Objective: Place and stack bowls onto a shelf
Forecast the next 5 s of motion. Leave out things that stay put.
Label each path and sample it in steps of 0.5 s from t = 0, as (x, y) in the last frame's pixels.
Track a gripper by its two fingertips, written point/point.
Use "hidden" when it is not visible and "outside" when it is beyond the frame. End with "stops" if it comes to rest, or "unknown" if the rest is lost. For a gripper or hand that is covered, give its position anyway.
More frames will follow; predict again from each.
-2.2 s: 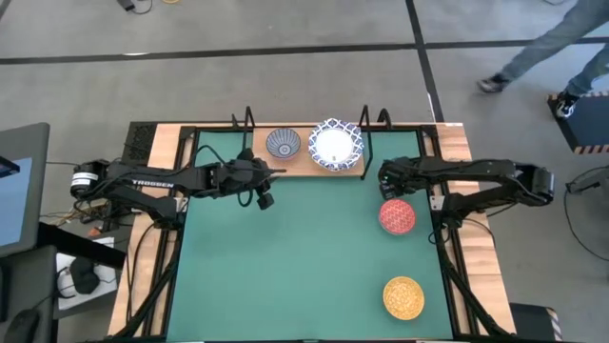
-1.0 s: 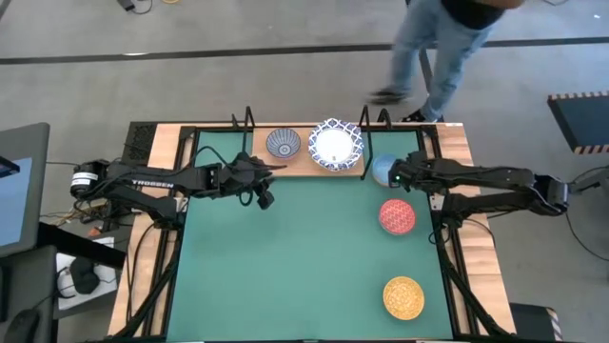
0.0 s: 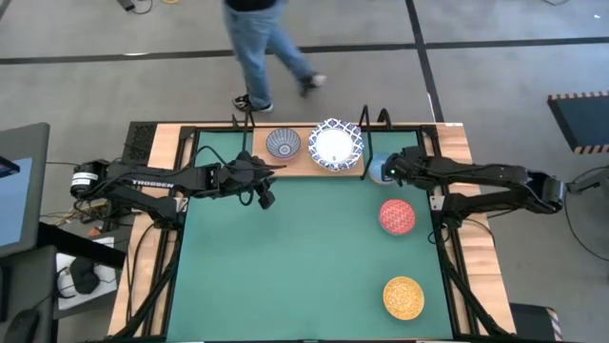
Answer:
blue bowl: (383, 169) (382, 168) (384, 163) (392, 138) (368, 121) (325, 124) (292, 128) (288, 133) (285, 137) stops
robot's left gripper: (275, 173)/(278, 177) (275, 173)/(278, 177) (275, 173)/(277, 178) (275, 171)/(277, 175) (271, 175)/(274, 179) (264, 172)/(268, 176) (264, 166)/(267, 170) (261, 160)/(265, 163) (269, 152)/(273, 156) (273, 152)/(276, 156) (290, 180)/(291, 185)
robot's right gripper: (398, 167)/(407, 167) (391, 174)/(399, 173) (403, 159)/(404, 158) (409, 134)/(411, 134) (385, 112)/(386, 112) (337, 112)/(338, 111) (298, 120)/(299, 119) (294, 126)/(296, 124) (293, 127)/(298, 122) (296, 148)/(299, 144) (357, 160)/(361, 156)

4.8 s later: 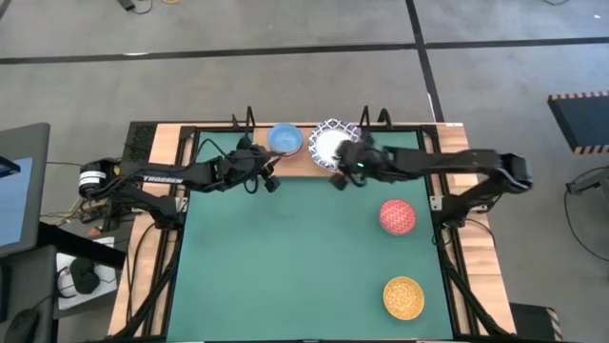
red patterned bowl: (397, 216) (397, 216) (397, 216) (397, 216) (382, 216) (367, 215) (352, 214) (343, 206) (334, 197) (332, 192) (330, 187)
robot's left gripper: (278, 159)/(281, 164) (300, 187)/(300, 193) (300, 186)/(300, 192) (300, 192)/(300, 198) (300, 192)/(300, 198) (301, 186)/(302, 194) (313, 189)/(314, 203) (317, 185)/(320, 198) (315, 188)/(318, 200) (312, 184)/(315, 196) (314, 183)/(318, 195)
robot's right gripper: (330, 156)/(334, 151) (383, 154)/(387, 151) (408, 177)/(412, 175) (406, 200)/(413, 197) (403, 209)/(409, 206) (382, 205)/(383, 204) (359, 202)/(359, 201) (345, 186)/(346, 185) (342, 181)/(343, 180) (343, 178)/(344, 177) (344, 175)/(345, 174)

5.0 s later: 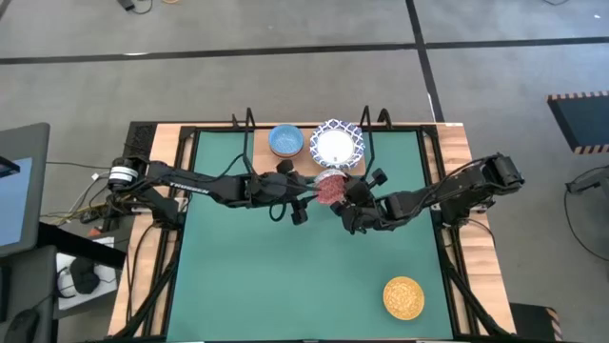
red patterned bowl: (330, 187) (323, 192) (318, 194) (309, 180) (293, 148) (286, 136) stops
robot's left gripper: (314, 183)/(318, 195) (313, 173)/(316, 181) (310, 172)/(311, 172) (307, 174)/(307, 175) (288, 127)/(288, 127) (279, 125)/(280, 126) (275, 123)/(277, 126) (270, 115)/(273, 119) (296, 119)/(298, 125) (313, 191)/(313, 198) (313, 192)/(313, 199)
robot's right gripper: (344, 175)/(345, 174) (335, 182)/(336, 181) (319, 202)/(321, 198) (318, 207)/(320, 204) (320, 204)/(322, 201) (322, 204)/(324, 201) (323, 201)/(325, 199) (324, 204)/(326, 201) (367, 217)/(369, 214) (394, 270)/(398, 260) (407, 286)/(410, 277)

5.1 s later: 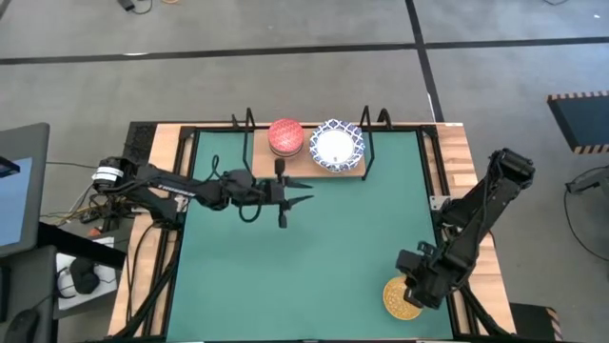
yellow patterned bowl: (403, 297) (403, 298) (402, 298) (379, 268) (357, 238) (346, 224) (340, 216) (325, 190) (310, 164) (296, 140) (288, 130)
robot's left gripper: (312, 189)/(313, 195) (313, 187)/(313, 194) (316, 191)/(316, 198) (343, 212)/(342, 219) (345, 205)/(345, 219) (341, 200)/(341, 206) (339, 199)/(339, 200) (328, 188)/(328, 188) (323, 176)/(323, 176) (286, 113)/(286, 114) (281, 114)/(281, 115)
robot's right gripper: (406, 283)/(409, 275) (404, 281)/(406, 275) (404, 277)/(405, 276) (380, 240)/(381, 239) (360, 214)/(361, 212) (353, 208)/(354, 207) (352, 207)/(353, 205) (350, 216)/(358, 207) (356, 228)/(363, 219) (352, 230)/(359, 220) (352, 231)/(358, 221)

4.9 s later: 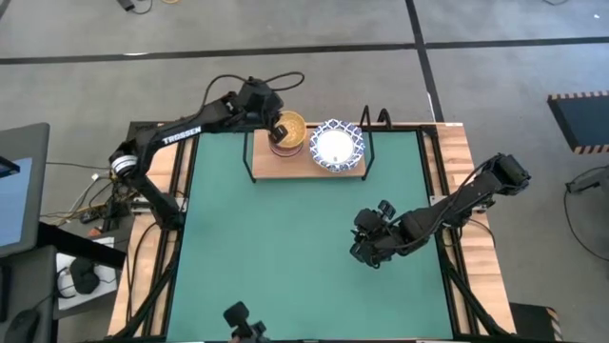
robot's left gripper: (281, 114)/(281, 114) (274, 113)/(278, 117) (290, 121)/(293, 130) (253, 140)/(255, 150) (249, 161)/(250, 169) (237, 167)/(238, 176) (231, 170)/(233, 178) (224, 168)/(225, 176) (229, 171)/(230, 179) (231, 175)/(231, 179) (237, 186)/(237, 186)
robot's right gripper: (352, 231)/(358, 221) (352, 228)/(358, 218) (343, 220)/(346, 208) (356, 204)/(355, 196) (366, 204)/(365, 197) (379, 207)/(377, 200) (390, 205)/(389, 198) (388, 204)/(387, 197) (388, 205)/(387, 198) (383, 208)/(382, 202) (381, 209)/(380, 203)

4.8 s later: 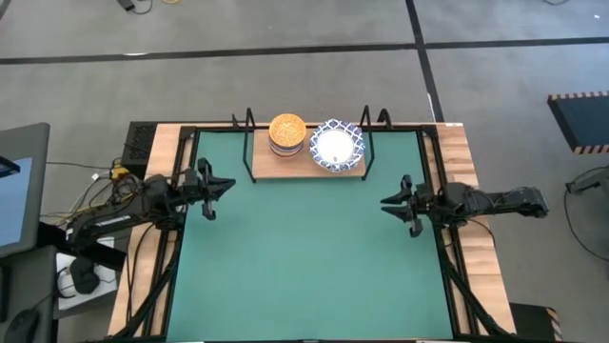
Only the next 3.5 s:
robot's left gripper: (235, 181)/(235, 182) (239, 193)/(239, 193) stops

